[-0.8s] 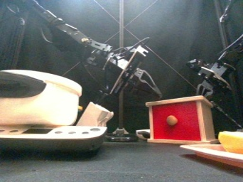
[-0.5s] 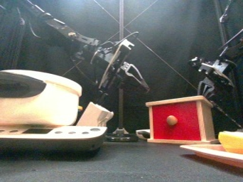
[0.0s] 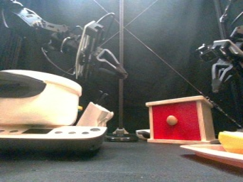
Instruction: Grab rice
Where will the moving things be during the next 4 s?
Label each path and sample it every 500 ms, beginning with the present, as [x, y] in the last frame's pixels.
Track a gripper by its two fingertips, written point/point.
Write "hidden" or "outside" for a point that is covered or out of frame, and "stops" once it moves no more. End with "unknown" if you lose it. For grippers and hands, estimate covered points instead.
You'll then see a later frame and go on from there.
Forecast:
left gripper: [126, 76]/[125, 78] [121, 74]/[119, 76] [117, 73]/[115, 75] [114, 71]/[112, 74] [112, 73]/[110, 75] [112, 76]/[110, 78] stops

